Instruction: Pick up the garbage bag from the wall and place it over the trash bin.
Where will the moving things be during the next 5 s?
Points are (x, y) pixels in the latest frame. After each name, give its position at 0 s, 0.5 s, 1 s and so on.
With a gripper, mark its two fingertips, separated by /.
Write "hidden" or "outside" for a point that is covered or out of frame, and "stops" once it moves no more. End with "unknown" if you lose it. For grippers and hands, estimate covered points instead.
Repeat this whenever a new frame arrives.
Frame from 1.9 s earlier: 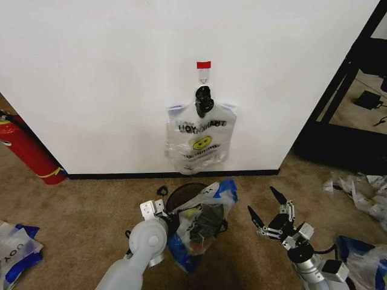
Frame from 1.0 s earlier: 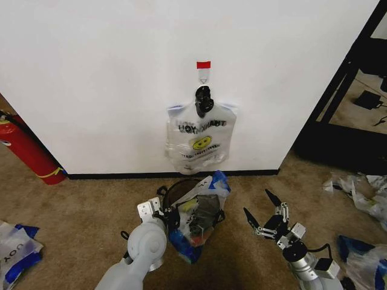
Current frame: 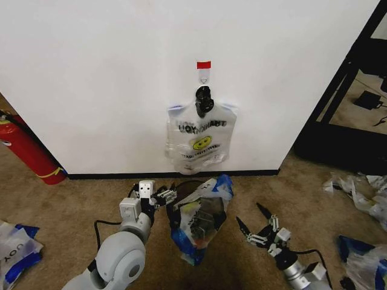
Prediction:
translucent garbage bag with blue handles: (200, 217) (199, 217) (199, 217) (199, 218) (199, 217) (199, 217) (200, 219) (203, 222) (209, 222) (220, 208) (219, 213)
red and black trash bin: (195, 213) (195, 213) (195, 213) (195, 213) (195, 213) (195, 213) (194, 214) (193, 215) (195, 213) (202, 196) (197, 199)
robot's left gripper: (149, 183)/(174, 184) (151, 186)/(175, 187) (150, 191)/(174, 191) (147, 192)/(172, 192) (146, 192)/(171, 192) (146, 193)/(171, 192) (146, 193)/(171, 193) (147, 192)/(171, 192) (148, 187)/(172, 187) (169, 174)/(194, 187) (191, 188)/(212, 209)
robot's right gripper: (257, 203)/(240, 218) (233, 206)/(216, 206) (233, 201)/(216, 194) (225, 205)/(208, 200) (224, 206)/(206, 203) (223, 207)/(205, 206) (218, 206)/(202, 202) (213, 209)/(203, 207) (216, 208)/(216, 208) (226, 180)/(226, 180) (221, 187)/(221, 187)

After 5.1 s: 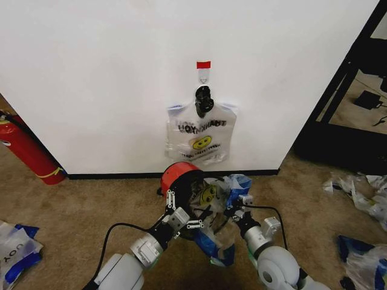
translucent garbage bag with blue handles: (218, 214) (217, 221) (218, 222) (219, 224) (216, 224) (217, 227) (221, 232) (215, 226) (209, 219) (213, 212) (213, 216)
red and black trash bin: (196, 199) (198, 205) (199, 205) (200, 208) (196, 206) (198, 207) (203, 212) (212, 219) (211, 221) (213, 210) (215, 214)
robot's left gripper: (192, 190)/(212, 212) (159, 176)/(184, 191) (175, 182)/(199, 201) (203, 209)/(220, 237) (201, 203)/(213, 228) (206, 205)/(212, 217) (209, 208)/(209, 208) (190, 193)/(190, 193) (174, 189)/(174, 189) (179, 190)/(182, 200) (185, 180)/(189, 204)
robot's right gripper: (221, 189)/(221, 189) (221, 195)/(221, 195) (223, 195)/(223, 195) (224, 200)/(224, 200) (218, 194)/(218, 194) (221, 197)/(221, 197) (225, 200)/(225, 200) (237, 203)/(237, 203) (235, 203)/(234, 203) (237, 193)/(237, 193) (235, 199)/(235, 199)

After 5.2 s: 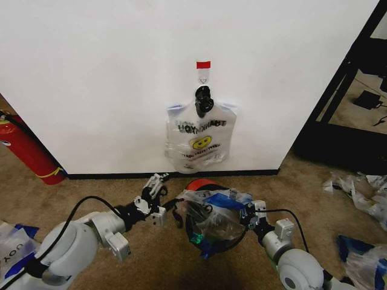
translucent garbage bag with blue handles: (213, 217) (216, 221) (218, 225) (212, 225) (208, 225) (208, 225) (207, 224) (201, 217) (201, 216) (204, 205) (206, 188)
red and black trash bin: (215, 216) (216, 220) (215, 223) (208, 223) (204, 223) (204, 224) (207, 224) (206, 218) (204, 215) (206, 205) (207, 192)
robot's left gripper: (175, 173)/(177, 197) (199, 190)/(199, 217) (210, 190)/(211, 216) (200, 185)/(197, 206) (205, 192)/(200, 212) (207, 193)/(206, 202) (205, 186)/(205, 186) (179, 182)/(179, 182) (176, 185)/(177, 187) (175, 165)/(187, 176) (156, 199)/(182, 207)
robot's right gripper: (236, 199)/(236, 199) (237, 202)/(237, 202) (228, 205)/(228, 205) (221, 202)/(221, 202) (221, 200)/(221, 200) (221, 201)/(221, 201) (223, 202)/(223, 202) (221, 193)/(221, 194) (221, 195)/(221, 195) (224, 203)/(224, 203) (230, 190)/(230, 190)

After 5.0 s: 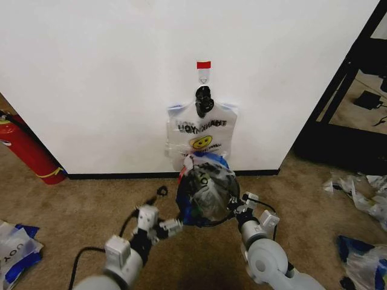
translucent garbage bag with blue handles: (206, 188) (203, 189) (202, 190) (203, 190) (204, 190) (204, 189) (201, 184) (198, 184) stops
red and black trash bin: (207, 192) (204, 193) (204, 193) (206, 192) (207, 190) (209, 187) (205, 183) (203, 183) (202, 183) (200, 186) (200, 187)
robot's left gripper: (156, 199)/(182, 207) (172, 210)/(196, 215) (173, 214)/(189, 217) (179, 218)/(182, 218) (174, 227)/(174, 227) (157, 220)/(157, 220) (151, 211)/(152, 211) (147, 204)/(152, 206) (147, 221)/(162, 233) (141, 201)/(161, 212) (152, 201)/(167, 221)
robot's right gripper: (230, 190)/(230, 190) (226, 191)/(226, 191) (227, 191)/(227, 191) (229, 190)/(229, 189) (229, 188)/(229, 188) (231, 189)/(231, 189) (226, 188)/(226, 188) (223, 189)/(223, 189) (221, 188)/(221, 188) (218, 194)/(218, 194) (222, 191)/(222, 191)

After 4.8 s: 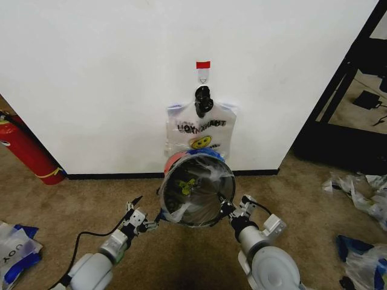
translucent garbage bag with blue handles: (197, 188) (199, 186) (195, 189) (184, 193) (172, 197) (168, 199) (166, 202) (166, 207) (167, 205) stops
red and black trash bin: (199, 188) (201, 186) (197, 190) (184, 195) (172, 200) (168, 202) (166, 204) (166, 209) (167, 205) stops
robot's left gripper: (142, 197)/(160, 211) (150, 199)/(161, 223) (157, 191)/(179, 197) (182, 206)/(189, 209) (171, 205)/(171, 205) (163, 199)/(163, 199) (166, 195)/(166, 195) (163, 188)/(163, 188) (165, 190)/(165, 190) (155, 195)/(155, 195) (158, 196)/(158, 196)
robot's right gripper: (220, 193)/(220, 193) (223, 190)/(223, 190) (218, 194)/(218, 194) (206, 196)/(206, 196) (195, 201)/(195, 201) (194, 199)/(194, 199) (192, 201)/(192, 201) (192, 206)/(192, 206) (189, 210)/(189, 210) (194, 198)/(194, 198) (194, 201)/(194, 201)

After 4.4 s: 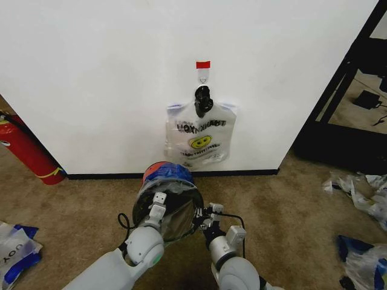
translucent garbage bag with blue handles: (168, 202) (168, 203) (168, 203) (173, 202) (184, 198) (185, 192) (178, 193) (176, 198) (187, 198) (187, 198) (198, 212)
red and black trash bin: (167, 202) (167, 202) (167, 203) (173, 201) (184, 197) (188, 191) (180, 193) (178, 198) (189, 197) (190, 196) (200, 209)
robot's left gripper: (157, 195)/(157, 195) (156, 196)/(156, 196) (166, 196)/(166, 196) (168, 203)/(168, 203) (160, 197)/(160, 197) (148, 220)/(148, 220) (148, 221)/(148, 221) (142, 214)/(142, 214) (129, 224)/(135, 226) (106, 217)/(124, 222) (106, 219)/(130, 225)
robot's right gripper: (194, 199)/(194, 199) (194, 200)/(194, 200) (190, 203)/(190, 203) (198, 199)/(198, 199) (207, 198)/(207, 198) (210, 195)/(210, 195) (201, 196)/(201, 196) (201, 202)/(201, 202) (211, 204)/(210, 204) (208, 210)/(208, 210) (221, 215)/(221, 215)

